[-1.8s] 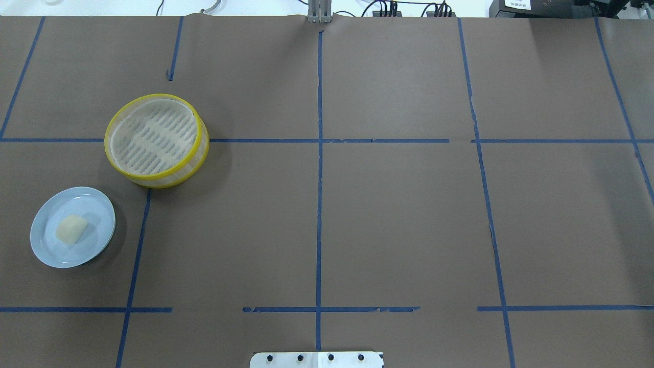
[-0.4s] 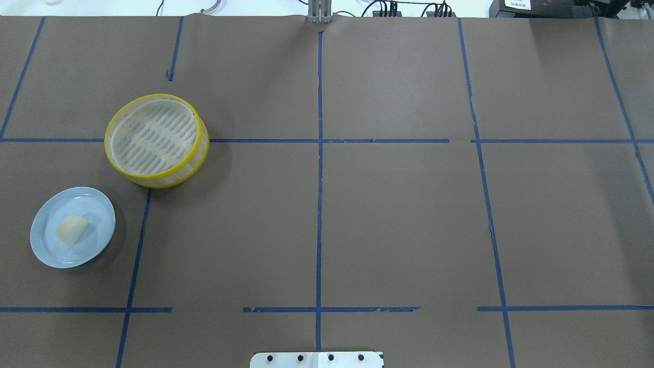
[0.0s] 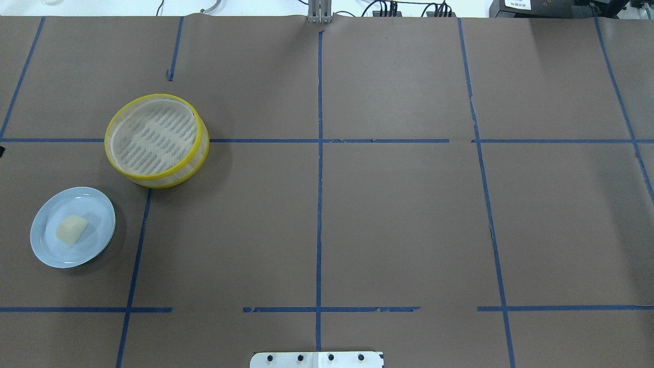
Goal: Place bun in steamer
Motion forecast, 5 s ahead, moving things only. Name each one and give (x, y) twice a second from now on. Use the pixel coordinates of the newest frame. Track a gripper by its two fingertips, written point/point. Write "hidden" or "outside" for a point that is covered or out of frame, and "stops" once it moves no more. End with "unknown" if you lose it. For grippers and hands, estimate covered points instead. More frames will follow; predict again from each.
white bun: (72, 229) (72, 229) (72, 229) (72, 229) (72, 228) (73, 225) (70, 199) (72, 159) (109, 137) (141, 141) (157, 151)
robot's left gripper: outside (22, 187)/(57, 200) (48, 208)/(81, 224) (52, 216)/(83, 232) (59, 224)/(85, 238) (68, 227)/(82, 234) (66, 200)/(76, 205) (73, 156)/(84, 157) (111, 133)/(121, 133) (145, 148)/(156, 147) (154, 154)/(166, 153)

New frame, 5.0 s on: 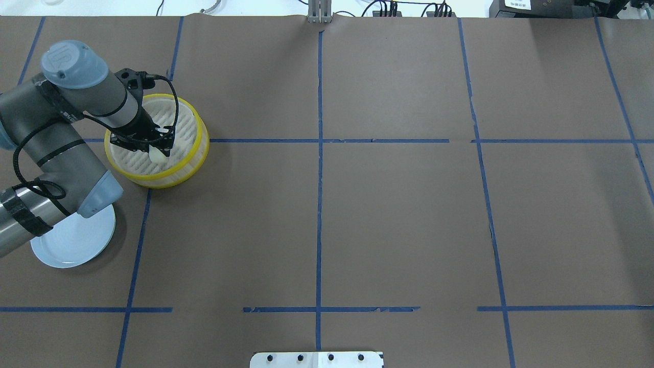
robot's left gripper: (154, 154)/(166, 153) (151, 148)/(164, 147) (150, 149)/(163, 149) (149, 149)/(166, 148) (128, 134)/(165, 133) (38, 94)/(78, 99) outside outside outside outside outside

